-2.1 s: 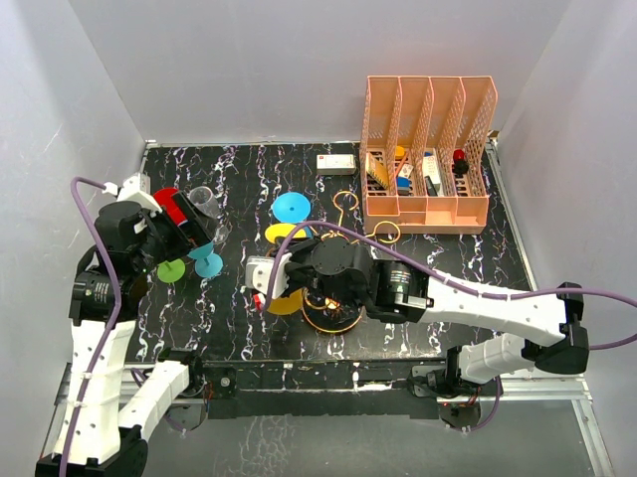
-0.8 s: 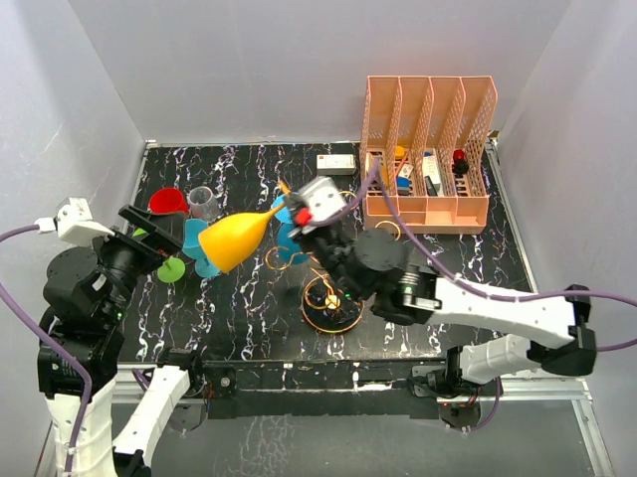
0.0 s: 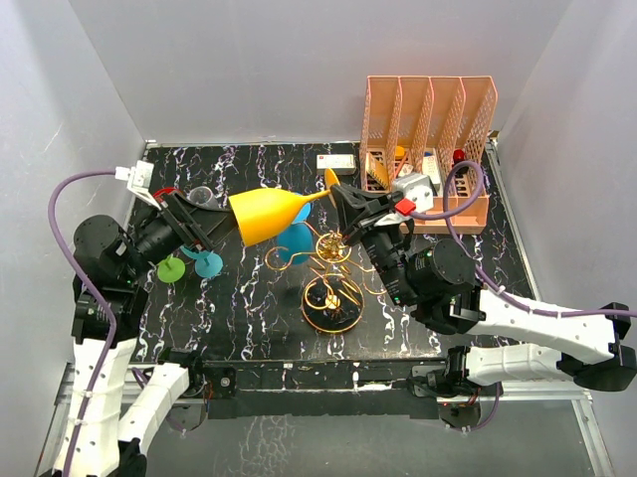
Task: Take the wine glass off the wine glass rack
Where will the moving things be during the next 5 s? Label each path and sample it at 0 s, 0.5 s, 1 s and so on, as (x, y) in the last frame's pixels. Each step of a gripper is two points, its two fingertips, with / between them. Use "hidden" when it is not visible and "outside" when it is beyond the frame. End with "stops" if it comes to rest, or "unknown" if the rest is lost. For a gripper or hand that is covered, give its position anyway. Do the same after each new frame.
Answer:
yellow wine glass: (275, 212) (270, 216) (246, 222) (209, 229) (189, 273) (196, 290) (182, 279) (172, 272) (156, 278) (148, 282) (147, 283)
robot's left gripper: (232, 211)/(246, 211) (246, 218)/(247, 218) (231, 219)/(232, 219) (191, 235)/(191, 234) (173, 293)/(174, 292) (181, 308)/(182, 307) (163, 288)/(164, 287) (158, 285)/(158, 284) (143, 291)/(144, 290) (137, 297)/(141, 289) (112, 297)/(129, 262)
robot's right gripper: (334, 183)/(337, 182) (326, 185)/(329, 184) (315, 190)/(346, 177) (321, 192)/(358, 176) (321, 193)/(358, 178) (322, 198)/(358, 182) (328, 199)/(368, 183) (329, 186)/(380, 176) (341, 164)/(392, 154) (332, 175)/(382, 160) (324, 179)/(373, 162)

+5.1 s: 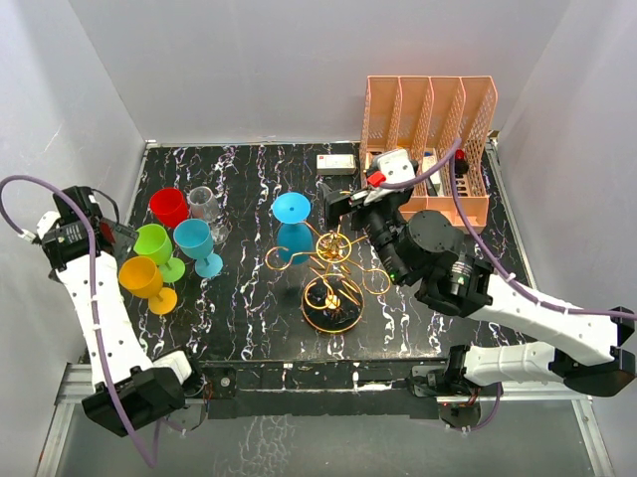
blue wine glass: (294, 232) (294, 232) (294, 232) (294, 232) (294, 232) (294, 232) (293, 232) (299, 228) (304, 224) (307, 225) (317, 223)
robot's left gripper: (106, 288)/(127, 251) (131, 237)/(168, 212) (158, 235)/(196, 218) (171, 234)/(205, 219) stops
robot's right gripper: (322, 183)/(370, 165) (302, 185)/(348, 166) (271, 205)/(311, 188) (296, 178)/(325, 172) (301, 189)/(323, 186) (294, 200)/(311, 197) (294, 204)/(308, 201) (294, 204)/(303, 202) (297, 201)/(304, 199) (298, 203)/(302, 203) (306, 201)/(307, 201)

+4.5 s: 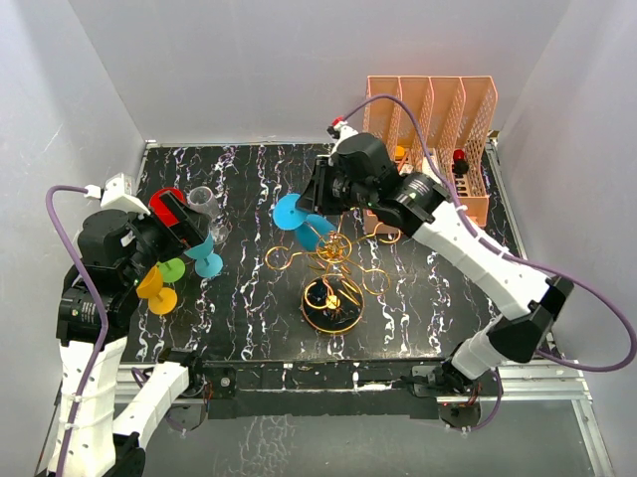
blue wine glass: (308, 225) (317, 223) (325, 225) (321, 216) (312, 171) (311, 143) (312, 147) (283, 177) (277, 187) (267, 193) (259, 192)
robot's left gripper: (174, 231)/(208, 215) (174, 231)/(208, 216) (174, 234)/(208, 218) (174, 234)/(208, 218) (177, 234)/(211, 219) (201, 223)/(228, 209) (245, 205)/(251, 204) (252, 202)/(245, 210) (251, 206)/(240, 215) (245, 211)/(242, 213) (244, 209)/(244, 210)
robot's right gripper: (299, 203)/(303, 203) (305, 201)/(307, 202) (320, 197)/(322, 199) (324, 188)/(325, 190) (323, 143)/(324, 144) (340, 125)/(340, 126) (358, 132)/(357, 133) (330, 153)/(329, 155) (334, 155)/(332, 156) (334, 156)/(330, 158) (346, 154)/(340, 164)

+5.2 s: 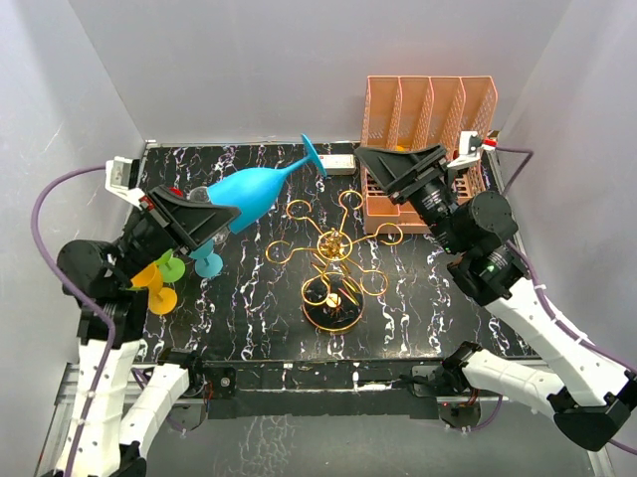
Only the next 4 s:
blue wine glass: (256, 192) (212, 238) (191, 285) (180, 295) (183, 288) stops
robot's left gripper: (239, 206)/(238, 206) (206, 243)/(207, 242) (193, 298)/(194, 297) (193, 286)/(195, 285) (194, 284)/(196, 283) (183, 277)/(202, 269) (159, 215)/(192, 199) (143, 163)/(186, 154) (114, 165)/(162, 166)
robot's right gripper: (360, 147)/(366, 156) (391, 142)/(419, 149) (392, 153)/(425, 158) (403, 159)/(439, 164) (403, 164)/(444, 165) (398, 165)/(441, 163) (403, 159)/(448, 156) (419, 154)/(465, 151) (434, 150)/(479, 150)

